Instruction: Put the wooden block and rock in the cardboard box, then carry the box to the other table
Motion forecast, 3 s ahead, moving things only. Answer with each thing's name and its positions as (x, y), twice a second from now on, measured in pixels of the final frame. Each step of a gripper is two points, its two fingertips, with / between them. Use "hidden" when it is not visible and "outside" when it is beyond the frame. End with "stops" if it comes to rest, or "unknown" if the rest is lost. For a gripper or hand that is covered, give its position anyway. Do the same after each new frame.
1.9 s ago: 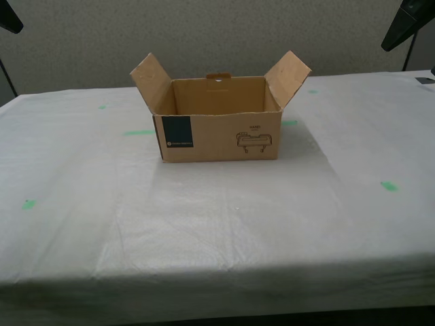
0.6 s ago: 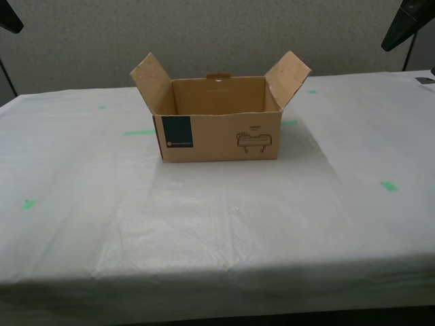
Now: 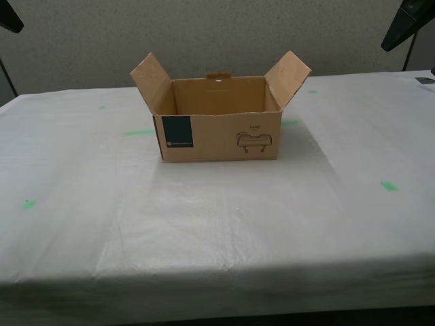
left gripper: (20, 29)/(0, 56) (16, 33)/(0, 60) (15, 24)/(0, 51) (14, 15)/(0, 42) (12, 5)/(0, 33) stops

